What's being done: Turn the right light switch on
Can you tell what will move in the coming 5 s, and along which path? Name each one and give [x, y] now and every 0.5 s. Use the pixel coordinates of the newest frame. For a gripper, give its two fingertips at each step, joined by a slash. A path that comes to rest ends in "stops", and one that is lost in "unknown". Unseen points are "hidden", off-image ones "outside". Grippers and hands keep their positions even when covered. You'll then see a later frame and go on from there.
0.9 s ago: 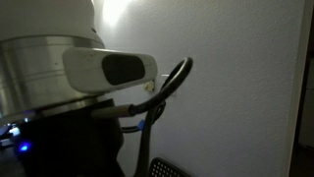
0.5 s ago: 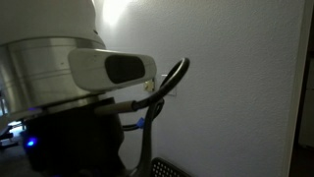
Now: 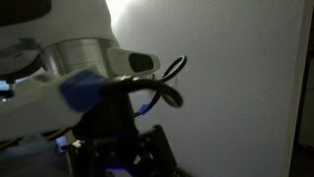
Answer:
gripper: outside [178, 161]/[131, 175] [180, 133]/[146, 152] [181, 130]/[150, 148] [186, 117]/[163, 136] [180, 108]/[170, 122] [173, 102]/[169, 113] [166, 98]/[163, 108] [165, 98]/[162, 109] [166, 97]/[161, 108] [164, 95]/[159, 107]

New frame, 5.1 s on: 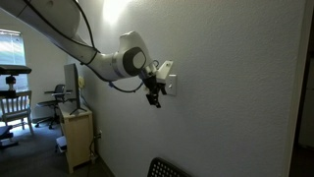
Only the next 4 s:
gripper: [164, 95]/[159, 107] [167, 95]/[163, 108] [168, 91]/[165, 104] [169, 90]/[165, 103] [169, 90]/[166, 102] [169, 86]/[168, 99] [169, 86]/[168, 99] [170, 85]/[168, 97] [172, 74]/[170, 86]

